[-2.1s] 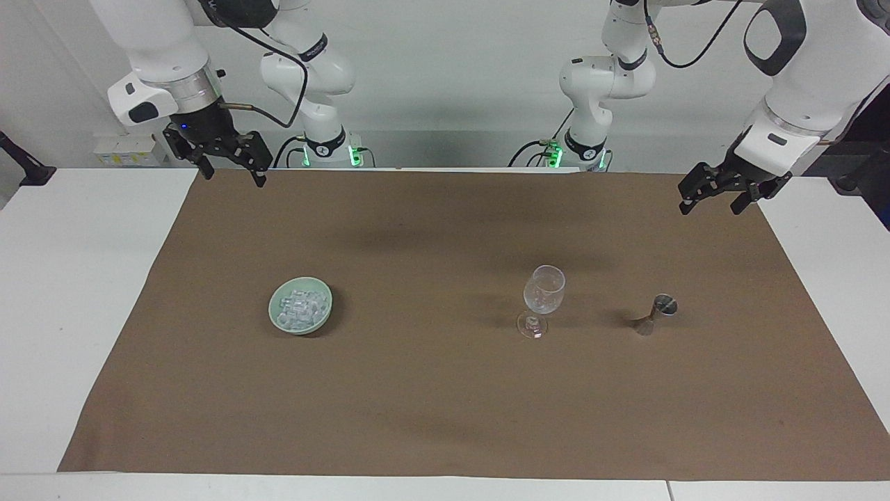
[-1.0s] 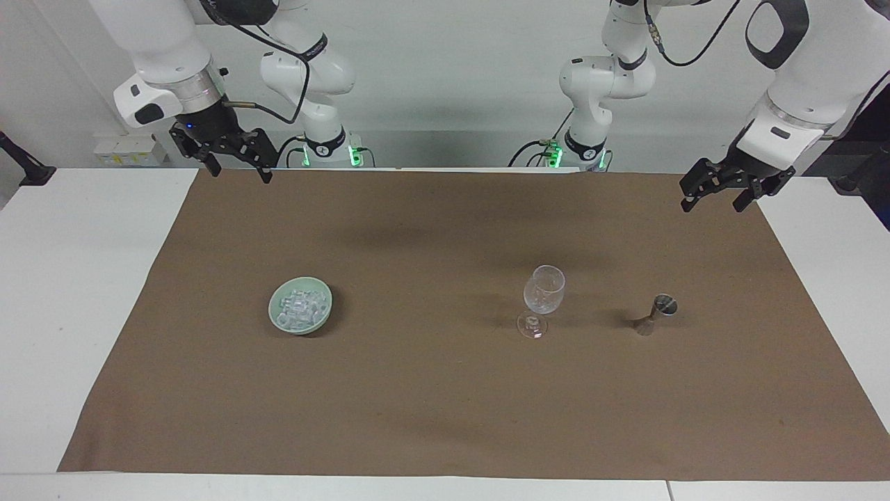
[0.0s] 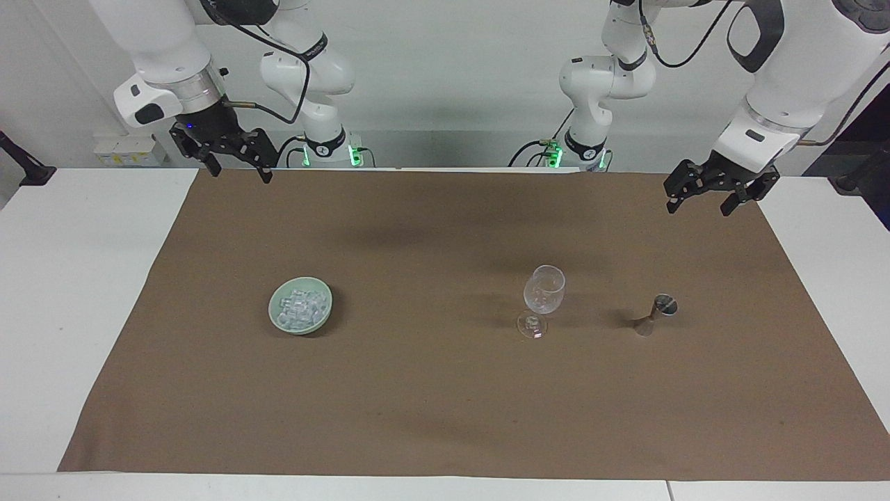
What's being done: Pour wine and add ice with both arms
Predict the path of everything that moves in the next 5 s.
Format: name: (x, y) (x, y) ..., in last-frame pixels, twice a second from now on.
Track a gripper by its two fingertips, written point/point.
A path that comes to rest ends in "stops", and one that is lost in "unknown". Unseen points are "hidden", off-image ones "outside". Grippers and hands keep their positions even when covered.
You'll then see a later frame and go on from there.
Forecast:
robot's left gripper: (673, 209)/(723, 212) (679, 221)/(728, 236) (705, 238)/(741, 268) (708, 267)/(730, 306) (695, 283)/(712, 323) (674, 293)/(687, 332) (653, 300)/(664, 338) (649, 302)/(661, 339) (642, 304)/(650, 332) stops

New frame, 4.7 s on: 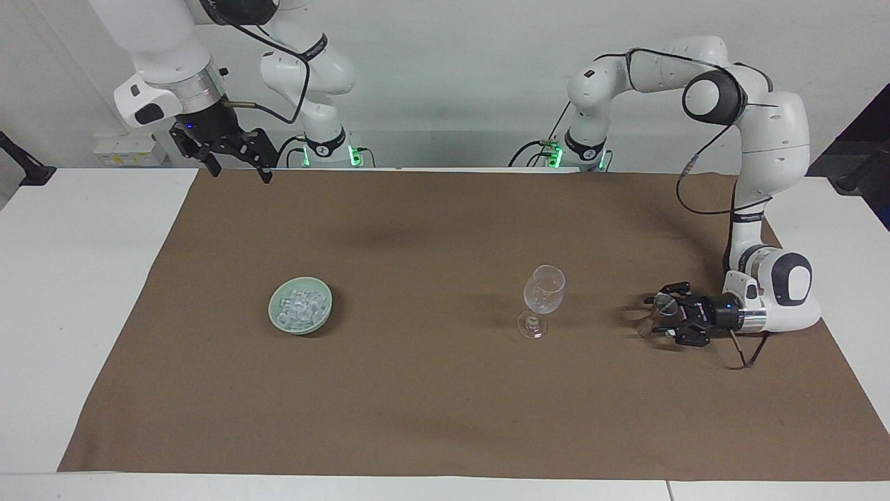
metal jigger: (656, 315) (656, 313) (658, 308) (655, 301) (628, 290) (604, 280) (602, 277) (603, 273) stops
robot's left gripper: (647, 303)/(656, 330) (646, 308)/(651, 324) (645, 311)/(648, 320) (648, 299)/(651, 308) (619, 289)/(621, 298) (594, 277)/(595, 286) (592, 279)/(593, 288) (598, 270)/(598, 279) (591, 273)/(592, 283) (595, 274)/(596, 284) (588, 270)/(589, 280)

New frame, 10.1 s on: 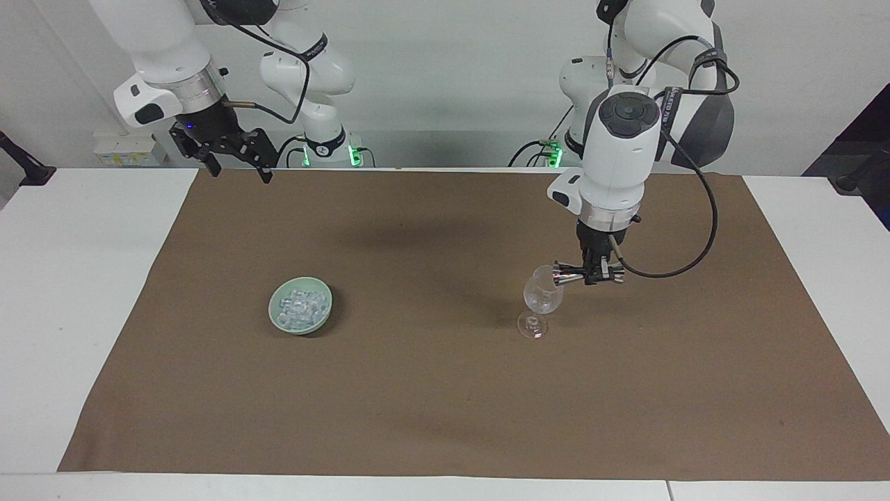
metal jigger: (588, 274) (590, 275) (588, 272) (603, 274) (611, 278) (633, 291) (668, 301) (684, 305) (678, 307) stops
robot's left gripper: (588, 274)/(591, 283) (590, 274)/(592, 283) (586, 269)/(589, 278) (598, 272)/(602, 280) (613, 276)/(617, 285) (624, 287)/(628, 297) (664, 303)/(668, 312) (677, 306)/(680, 314) (667, 305)/(670, 313) stops

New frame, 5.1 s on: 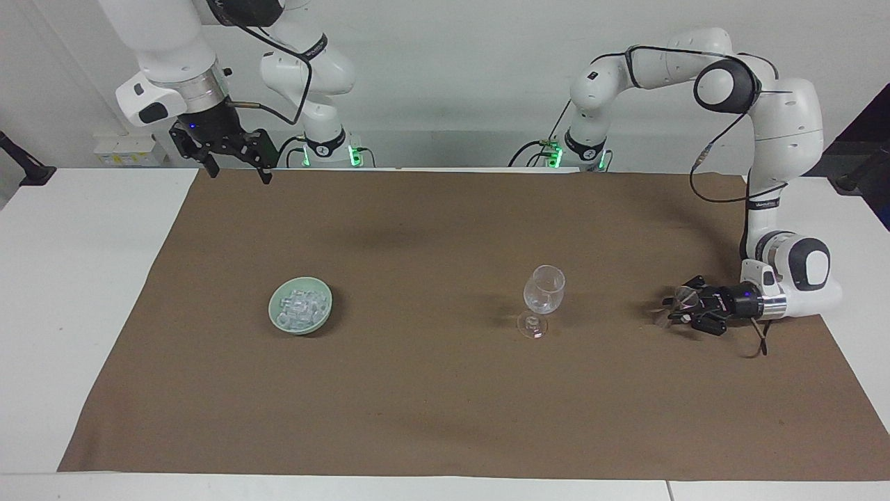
clear ice cube: (295, 303) (295, 303) (295, 303) (295, 303) (295, 303) (295, 303) (287, 294) (315, 283) (402, 267) (497, 247) (543, 248)
robot's left gripper: (666, 304)/(671, 317) (678, 298)/(690, 324) (716, 284)/(730, 312) (717, 260)/(733, 295) (686, 249)/(719, 281) (689, 250)/(737, 271) (686, 226)/(739, 235) (682, 217)/(734, 223) (677, 210)/(730, 216) (679, 211)/(732, 216) (687, 208)/(740, 212)
robot's right gripper: (218, 174)/(267, 180) (216, 193)/(265, 199) (247, 257)/(290, 262) (269, 293)/(308, 296) (287, 303)/(314, 305) (292, 304)/(304, 305) (282, 292)/(294, 293) (301, 284)/(314, 285) (410, 262)/(423, 262) (500, 243)/(513, 242) (542, 247)/(556, 245)

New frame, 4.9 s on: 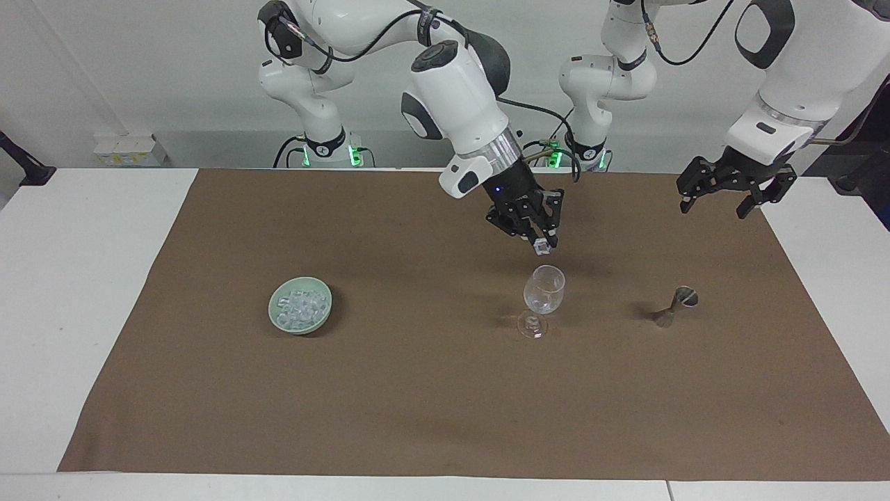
clear ice cube: (542, 246) (548, 258) (547, 265) (550, 277) (550, 290) (546, 298) stops
robot's left gripper: (686, 209)/(739, 214) (687, 206)/(740, 211) (690, 206)/(742, 211) (691, 206)/(744, 210) (689, 206)/(741, 211) (692, 207)/(745, 210) (695, 209)/(746, 209) (702, 211)/(753, 209) (702, 214)/(752, 212) (703, 215)/(753, 212) (707, 219)/(758, 216)
robot's right gripper: (539, 246)/(553, 243) (546, 257)/(559, 255) (544, 265)/(557, 264) (547, 275)/(559, 274) (541, 275)/(566, 271) (527, 275)/(564, 269) (422, 252)/(469, 253) (331, 196)/(380, 202) (286, 171)/(335, 179) (257, 160)/(305, 170) (253, 163)/(303, 170)

